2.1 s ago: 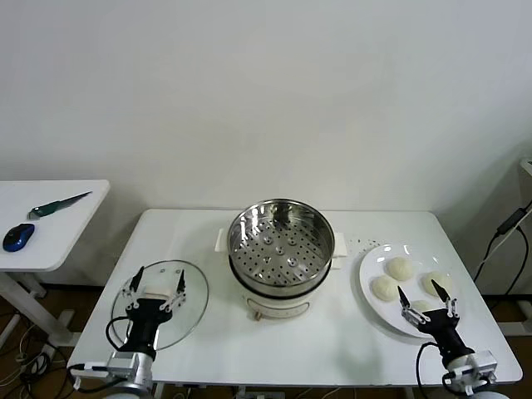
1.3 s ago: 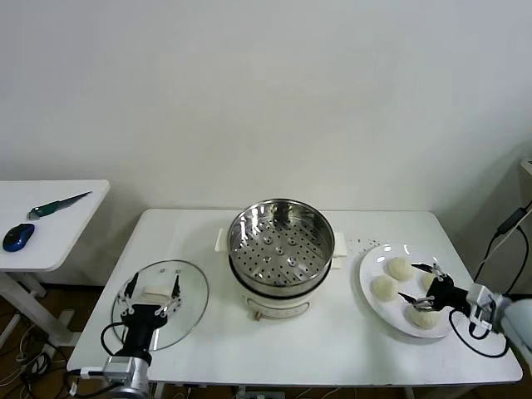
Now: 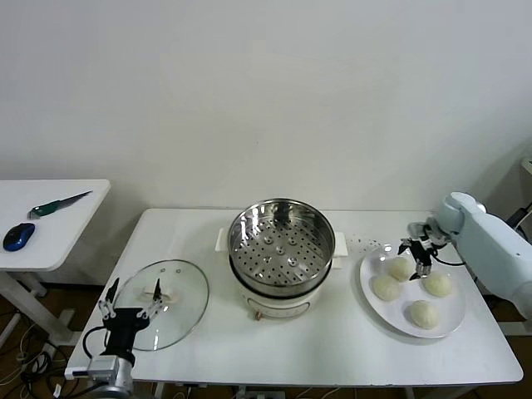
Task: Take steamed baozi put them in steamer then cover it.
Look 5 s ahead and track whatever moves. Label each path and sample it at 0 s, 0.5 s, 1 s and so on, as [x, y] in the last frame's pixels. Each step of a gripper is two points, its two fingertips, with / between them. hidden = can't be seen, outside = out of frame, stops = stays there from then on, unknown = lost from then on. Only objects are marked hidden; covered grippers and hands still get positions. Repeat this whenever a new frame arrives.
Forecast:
white baozi: [400, 268] [400, 268] [387, 241] [375, 213] [330, 209] [286, 213] [281, 229] stops
robot's left gripper: [118, 278]/[158, 278] [116, 278]/[156, 278] [115, 279]/[155, 279] [116, 281]/[156, 282] [116, 284]/[156, 285] [113, 285]/[153, 286] [114, 286]/[154, 286] [115, 285]/[155, 285] [120, 283]/[160, 284] [118, 284]/[158, 284] [116, 289]/[156, 289]
robot's right gripper: [400, 259]/[411, 285] [400, 260]/[409, 281] [399, 250]/[409, 270] [365, 200]/[383, 217] [302, 195]/[326, 204] [273, 217]/[297, 219] [269, 229]/[296, 230] [278, 213]/[309, 217] [347, 202]/[368, 227] [385, 247]/[397, 276] [389, 273]/[397, 301]

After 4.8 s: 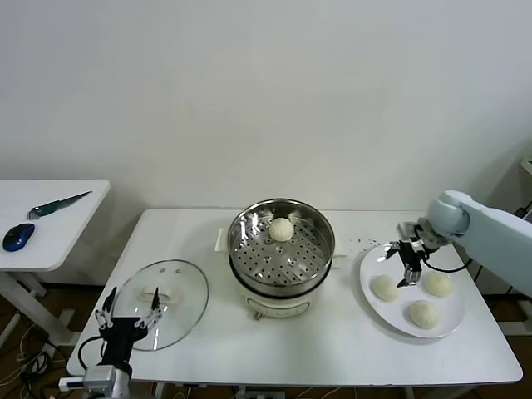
white baozi: [385, 288] [385, 288] [374, 275] [348, 242] [321, 210] [282, 212] [258, 240] [256, 251] stops
robot's left gripper: [116, 286]/[157, 287] [116, 290]/[156, 290] [115, 291]/[156, 291] [119, 289]/[160, 290] [130, 285]/[170, 288] [132, 286]/[172, 290] [128, 285]/[168, 290] [127, 284]/[167, 288] [129, 279]/[168, 283] [129, 280]/[169, 284] [127, 283]/[167, 287]
robot's right gripper: [390, 266]/[399, 294] [386, 277]/[393, 305] [388, 279]/[393, 301] [382, 227]/[386, 249] [327, 188]/[331, 211] [275, 208]/[280, 232] [257, 236]/[262, 259] [257, 236]/[263, 264] [298, 215]/[307, 245] [369, 245]/[379, 276] [409, 283]/[421, 315]

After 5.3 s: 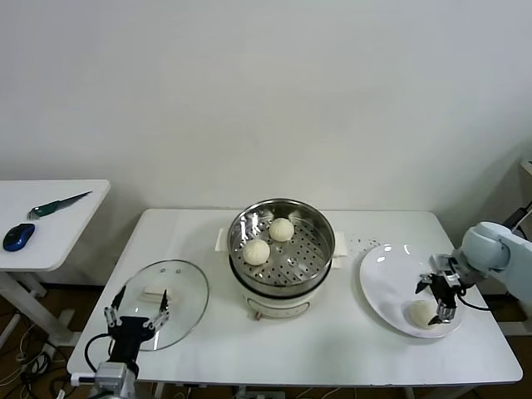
white baozi: [424, 313] [424, 313] [422, 305] [398, 265] [350, 226] [325, 242] [301, 259] [281, 272] stops
robot's left gripper: [125, 285]/[165, 289] [124, 287]/[164, 290] [124, 285]/[163, 289] [123, 286]/[163, 289] [120, 288]/[160, 292] [117, 294]/[157, 297] [118, 295]/[158, 299] [119, 294]/[159, 298] [121, 292]/[161, 296] [118, 296]/[158, 299] [114, 303]/[155, 306]
robot's right gripper: [420, 297]/[432, 329] [421, 302]/[433, 332] [421, 301]/[432, 325] [387, 244]/[406, 264] [323, 221]/[350, 230] [279, 261]/[305, 260] [267, 276]/[300, 273] [284, 240]/[316, 245] [358, 210]/[378, 235] [417, 248]/[429, 276] [438, 268]/[448, 297]

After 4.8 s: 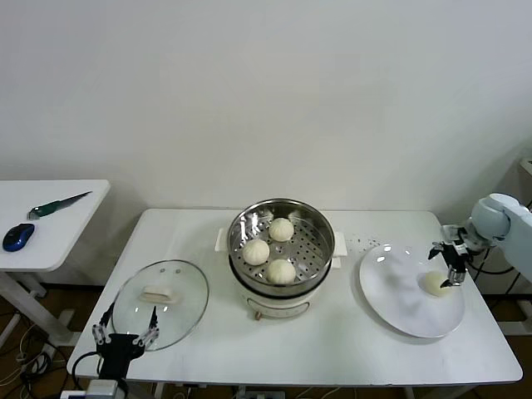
white baozi: [437, 283] [437, 283] [437, 283] [429, 259] [372, 204] [319, 209] [308, 236] [304, 247] stops
robot's left gripper: [114, 301]/[155, 304] [114, 305]/[154, 308] [113, 306]/[154, 309] [118, 305]/[159, 308] [128, 302]/[168, 306] [133, 300]/[172, 306] [133, 296]/[172, 302] [131, 294]/[171, 300] [129, 293]/[169, 298] [126, 290]/[167, 295] [122, 277]/[163, 284]
robot's right gripper: [435, 263]/[445, 291] [438, 272]/[448, 300] [435, 276]/[443, 298] [424, 248]/[431, 270] [367, 195]/[373, 217] [318, 203]/[323, 225] [304, 232]/[310, 255] [303, 236]/[310, 261] [304, 220]/[310, 248] [319, 196]/[317, 227] [331, 186]/[313, 212]

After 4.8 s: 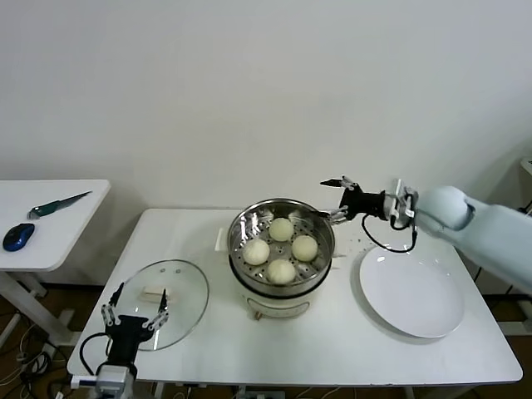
glass lid with white handle: [160, 304] [160, 304] [160, 304] [160, 304] [160, 303] [159, 303] [164, 286] [171, 265] [177, 244] [228, 234] [273, 234]
robot's left gripper: [123, 283]/[164, 288] [116, 269]/[154, 282] [146, 269]/[158, 291] [163, 275]/[164, 296] [160, 266]/[161, 286] [161, 266]/[163, 278] [156, 266]/[157, 268] [138, 244]/[139, 246] [159, 209]/[161, 211] [227, 196]/[228, 198] [273, 197]/[273, 199]
robot's right gripper: [325, 186]/[312, 215] [354, 196]/[331, 215] [407, 230]/[379, 240] [424, 246]/[394, 252] [428, 253]/[398, 260] [426, 257]/[396, 265] [424, 258]/[395, 266] [426, 254]/[397, 262] [424, 250]/[395, 259] [426, 251]/[397, 260] [430, 255]/[400, 264]

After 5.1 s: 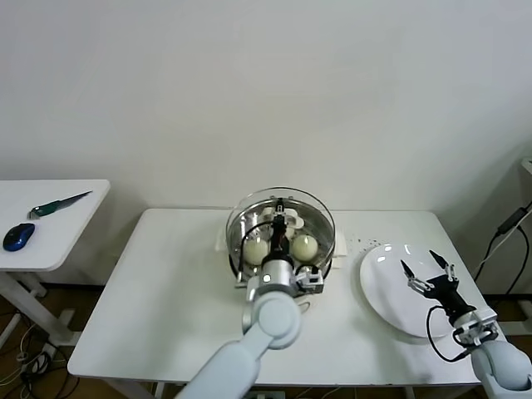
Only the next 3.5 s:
robot's left gripper: [278, 198]/[278, 201] [285, 205]/[285, 207] [279, 207]/[279, 210] [279, 209]/[279, 211] [275, 207]/[276, 222] [256, 211]/[263, 237] [160, 240]/[188, 258] [131, 272]/[168, 275]
robot's right gripper: [430, 256]/[401, 265] [431, 257]/[402, 266] [430, 257]/[401, 266] [432, 258]/[403, 268] [433, 259]/[404, 269] [434, 258]/[404, 268] [432, 264]/[402, 272] [429, 270]/[398, 278]

